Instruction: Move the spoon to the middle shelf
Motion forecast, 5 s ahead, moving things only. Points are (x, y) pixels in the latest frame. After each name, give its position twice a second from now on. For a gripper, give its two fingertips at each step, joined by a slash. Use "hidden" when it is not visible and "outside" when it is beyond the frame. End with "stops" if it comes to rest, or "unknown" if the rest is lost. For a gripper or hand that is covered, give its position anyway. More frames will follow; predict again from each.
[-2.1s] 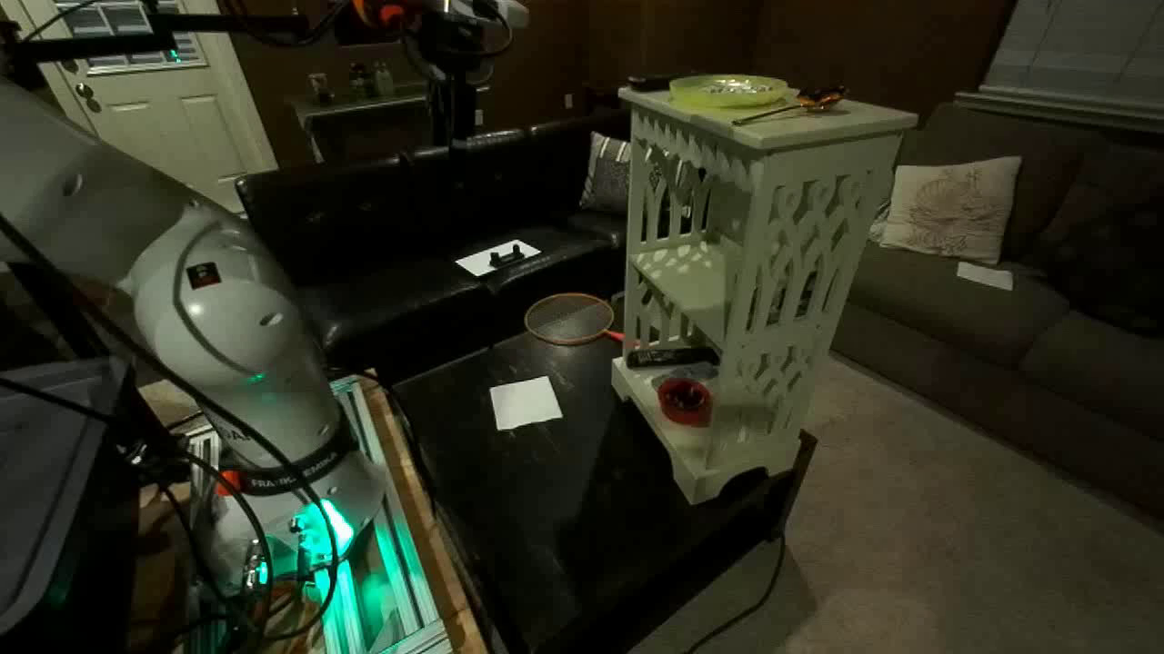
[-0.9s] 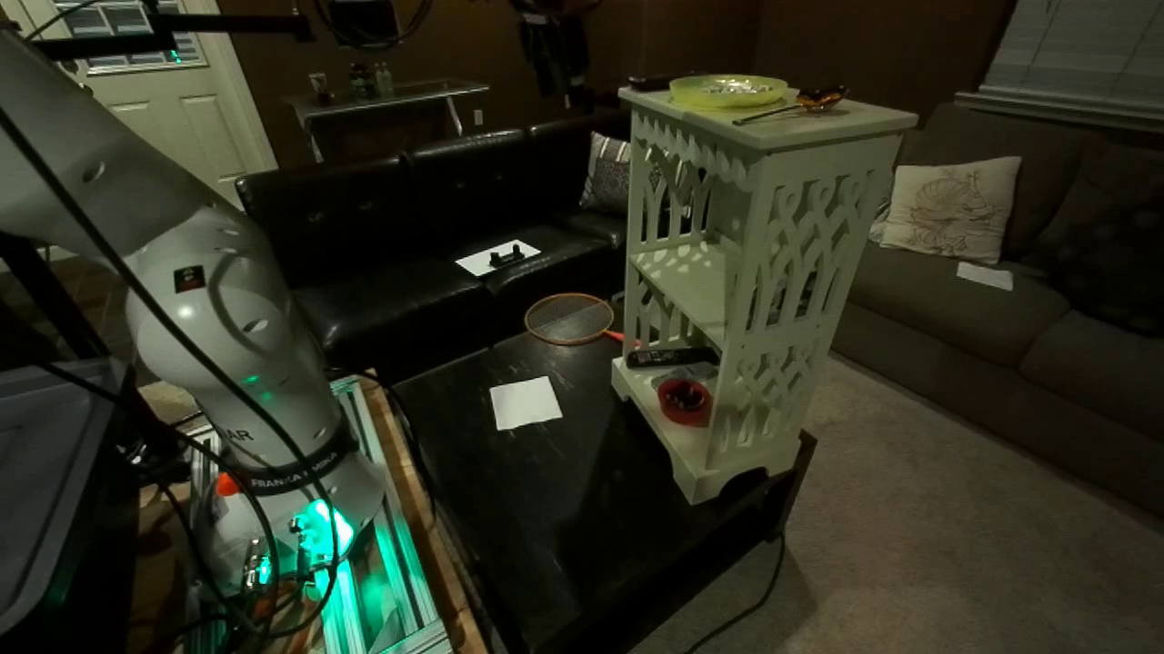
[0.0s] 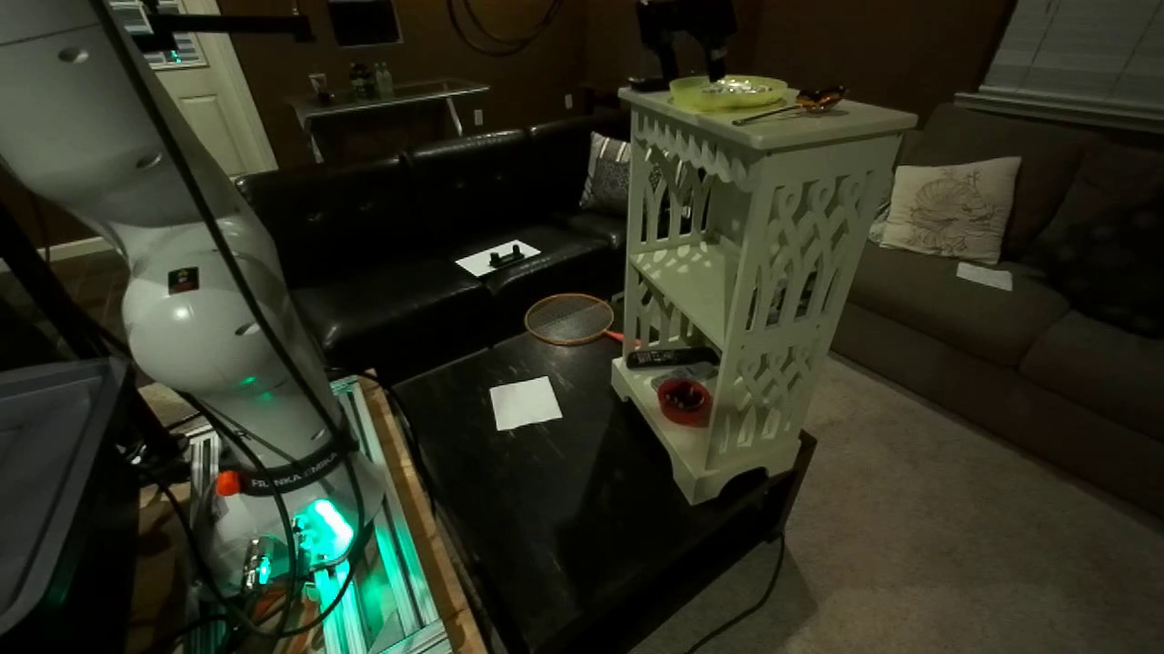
metal spoon: (793, 109) (793, 109) (793, 109) (793, 109) (793, 109) (793, 109) (792, 108) (791, 107) (791, 107) (792, 102) (775, 92)
gripper: (719, 76)/(677, 77) (744, 73)/(701, 73) (788, 88)/(743, 84) (812, 86)/(769, 83) (807, 96)/(773, 93) (799, 105)/(774, 103) (790, 112)/(779, 111) (788, 112)/(783, 111) (785, 112)/(780, 111) (788, 104)/(783, 103) (769, 96)/(765, 94)

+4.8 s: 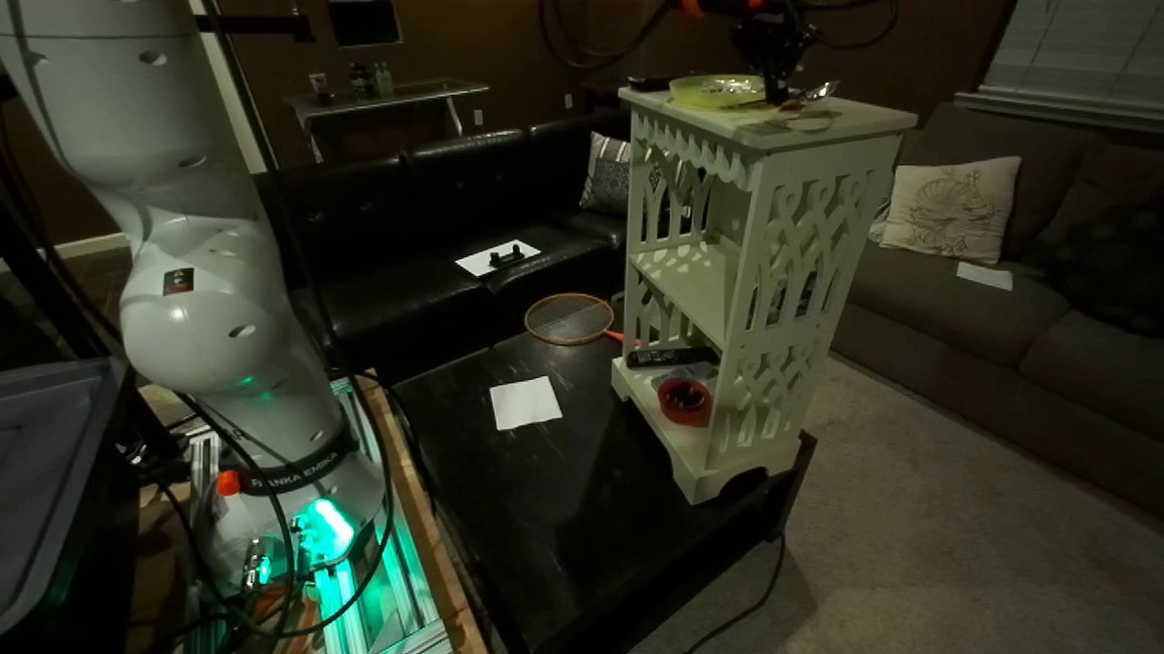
metal spoon: (788, 100) (756, 82) (717, 80) (648, 80) (604, 102) (590, 120) (587, 173) (584, 222) (577, 228) (598, 244) (633, 271)
gripper: (783, 101)/(779, 99) (753, 78)/(749, 76) (712, 79)/(707, 77) (643, 76)/(638, 73) (613, 96)/(608, 93) (595, 124)/(590, 121) (590, 174)/(585, 170) (605, 217)/(601, 215) (589, 227)/(585, 224) (617, 240)/(613, 238) (623, 270)/(620, 268)

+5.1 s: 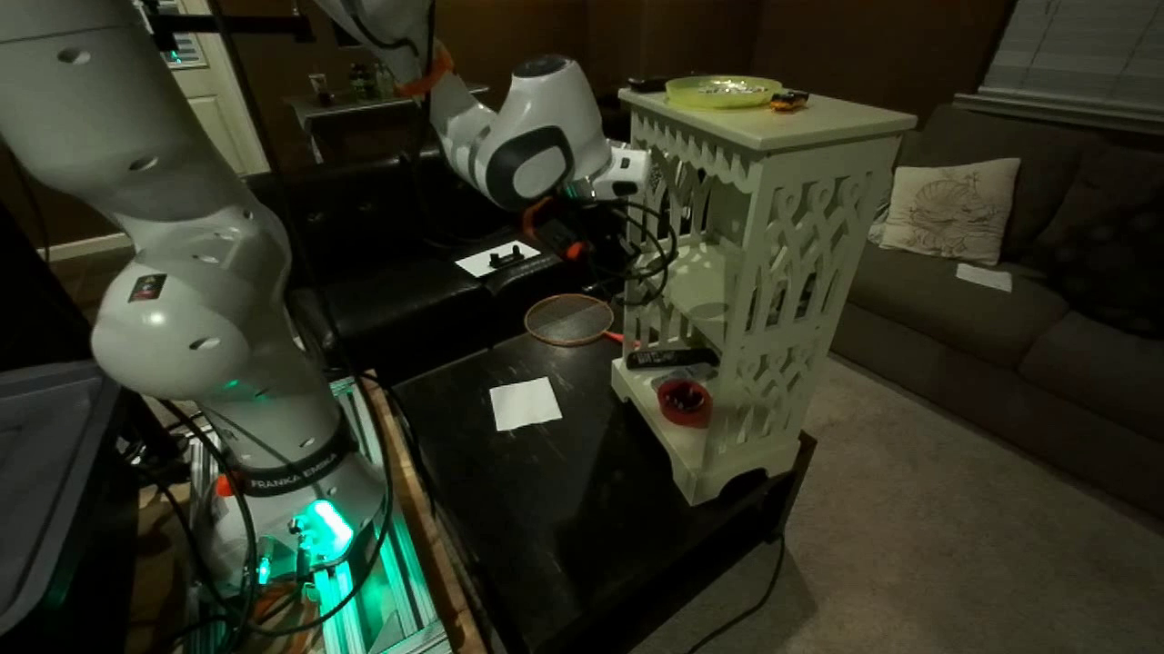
metal spoon: (642, 278) (659, 268) (686, 256) (695, 257) (701, 259) (707, 263) (711, 269) (716, 275) stops
gripper: (627, 275)/(624, 273) (643, 252)/(640, 249) (668, 241)/(665, 240) (668, 243)/(666, 241) (673, 254)/(671, 252) (682, 267)/(680, 265) (701, 275)/(700, 273) (715, 278)/(708, 269) (734, 262)/(714, 239) (725, 250)/(695, 223) (678, 223)/(640, 201)

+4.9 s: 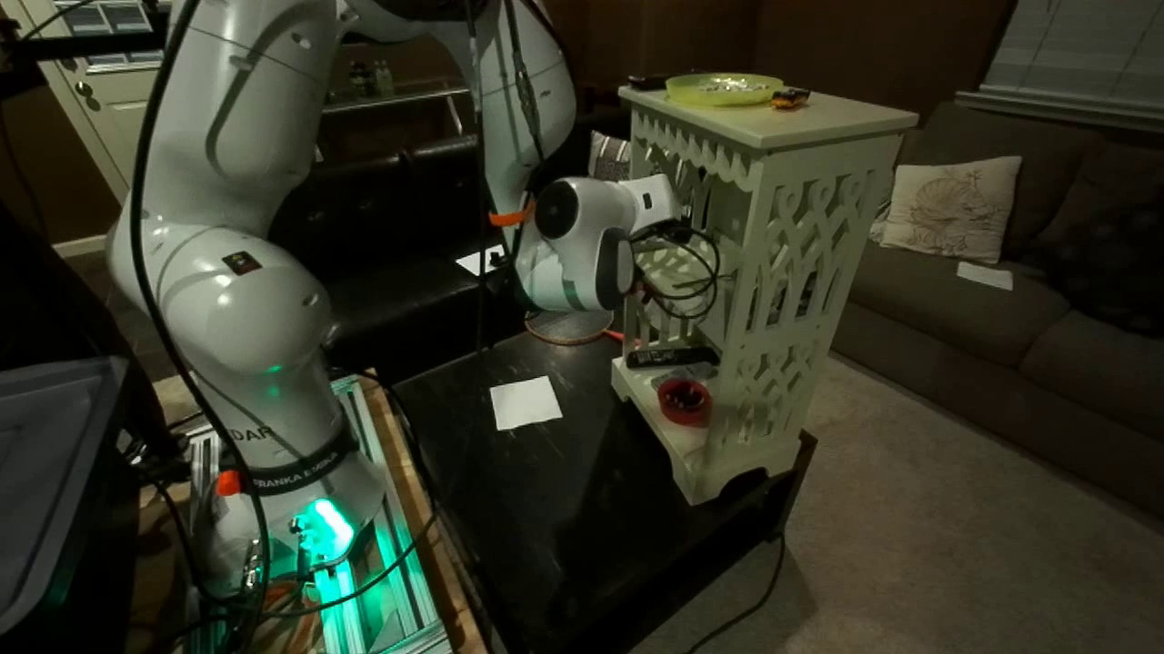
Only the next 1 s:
gripper: (683, 227)/(646, 205) (688, 214)/(648, 192) (713, 225)/(668, 213)

